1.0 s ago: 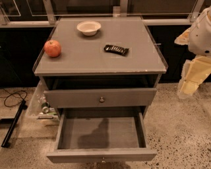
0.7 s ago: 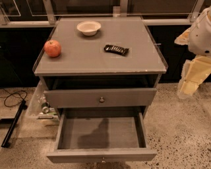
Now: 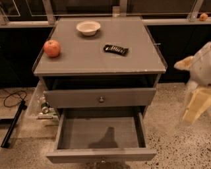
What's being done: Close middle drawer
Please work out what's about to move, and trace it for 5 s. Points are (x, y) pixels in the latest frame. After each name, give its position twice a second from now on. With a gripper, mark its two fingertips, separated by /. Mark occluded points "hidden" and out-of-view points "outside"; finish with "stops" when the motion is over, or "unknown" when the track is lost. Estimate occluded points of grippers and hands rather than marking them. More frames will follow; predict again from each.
robot gripper: (175, 66)/(184, 123) (169, 100)/(174, 134) (161, 130)/(162, 138) (159, 134)/(159, 139) (159, 135)/(160, 140) (151, 141)/(152, 146) (143, 149)/(144, 152) (140, 157)/(141, 161) (135, 163)/(136, 166) (132, 161)/(133, 166) (132, 160)/(133, 167)

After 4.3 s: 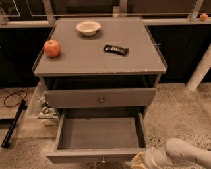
gray wooden drawer with metal knob: (102, 135) (102, 135) (102, 135) (102, 135) (102, 130) (101, 126) (102, 123) (102, 120) (102, 117) (102, 115) (102, 114)
robot gripper: (132, 162)/(133, 165) (132, 160)/(133, 167) (132, 159)/(133, 168) (133, 156)/(133, 168) (134, 149)/(135, 168) (128, 146)/(128, 155) (125, 142)/(125, 144) (125, 137)/(126, 139) (126, 135)/(126, 137) (126, 134)/(127, 136) (128, 127)/(125, 142)

